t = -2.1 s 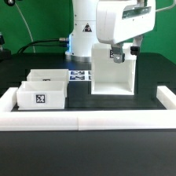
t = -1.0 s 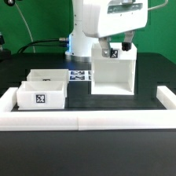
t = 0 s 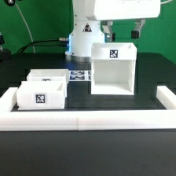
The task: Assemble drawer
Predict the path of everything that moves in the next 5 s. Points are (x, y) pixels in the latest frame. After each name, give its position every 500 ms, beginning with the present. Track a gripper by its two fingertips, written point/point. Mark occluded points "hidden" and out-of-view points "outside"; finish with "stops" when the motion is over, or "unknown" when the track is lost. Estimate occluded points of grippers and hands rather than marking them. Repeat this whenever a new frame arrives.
white drawer housing: (114, 69) (114, 69) (114, 69) (114, 69) (114, 69) (113, 69) (115, 71) (125, 78) (133, 84) (134, 84) (131, 83)
gripper: (114, 40)/(133, 38) (121, 43)/(145, 41) (120, 50)/(144, 49) (120, 53)/(144, 51) (125, 53)/(139, 52) (131, 53)/(133, 53) (132, 53)/(133, 53) (145, 60)/(147, 60) (156, 65)/(158, 65) (156, 64)/(158, 64) (157, 66)/(159, 66)

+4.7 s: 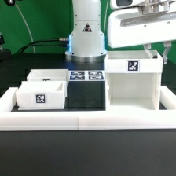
white drawer housing: (133, 83) (130, 83) (135, 82) (142, 81) (147, 82) (149, 84) stops
gripper: (157, 64)/(159, 63) (156, 68)/(158, 68) (157, 66)/(159, 66) (155, 66)/(156, 65) (155, 65)/(156, 65) (159, 69)/(160, 69) (160, 71)/(161, 71) (156, 69)/(167, 69) (147, 60)/(167, 57) (138, 59)/(164, 53) (135, 48)/(168, 39)

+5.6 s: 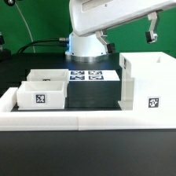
gripper: (114, 52)/(147, 43) (81, 56)/(114, 50) (74, 58)/(106, 52) (52, 70)/(82, 65) (52, 70)/(83, 65) (53, 83)/(80, 79) (51, 86)/(78, 83) (49, 91)/(76, 88) (44, 96)/(70, 94) (47, 97)/(73, 94) (59, 96)/(62, 95)

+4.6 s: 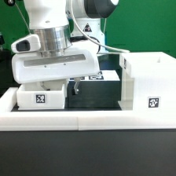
white drawer with knob: (42, 95) (38, 96) (39, 94) (44, 88) (48, 88) (52, 90) (58, 91) (62, 92) (68, 93) (74, 94) (80, 96)
gripper: (50, 96)/(71, 94) (59, 95)/(62, 95) (59, 95)/(61, 95) (68, 82)/(70, 82) (66, 84)/(68, 84) (66, 85)/(68, 84) (66, 86)/(67, 85) (64, 88)/(65, 87) (63, 88)/(63, 87) (75, 90)/(75, 89) (79, 93)/(79, 92)

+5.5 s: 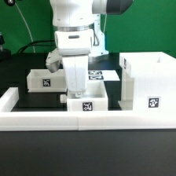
white drawer with knob: (86, 99) (90, 100) (93, 101) (96, 101) (99, 101) (102, 100) (104, 100) (106, 100) (108, 100) (113, 101) (114, 101)
gripper: (78, 94)/(78, 94) (80, 95)/(80, 94) (82, 95)/(82, 94) (84, 98)/(84, 97) (88, 97)/(88, 97) (88, 98)/(88, 97) (93, 98)/(92, 97) (94, 99)/(94, 98) (94, 99)/(94, 98) (100, 99)/(99, 98) (99, 99)/(99, 98)

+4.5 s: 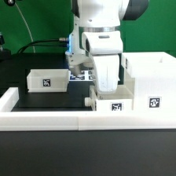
white drawer with knob: (113, 101) (114, 101) (116, 101) (116, 101) (116, 101) (116, 101) (116, 101) (116, 101) (119, 101) (122, 101) (122, 101)
gripper: (100, 99)/(99, 98) (99, 99)/(99, 98) (105, 99)/(105, 98) (106, 99)/(106, 99) (106, 95)/(105, 87) (89, 77)/(89, 70) (61, 88)/(61, 79) (70, 103)/(70, 92) (89, 104)/(89, 92) (90, 105)/(93, 93) (79, 103)/(82, 90)

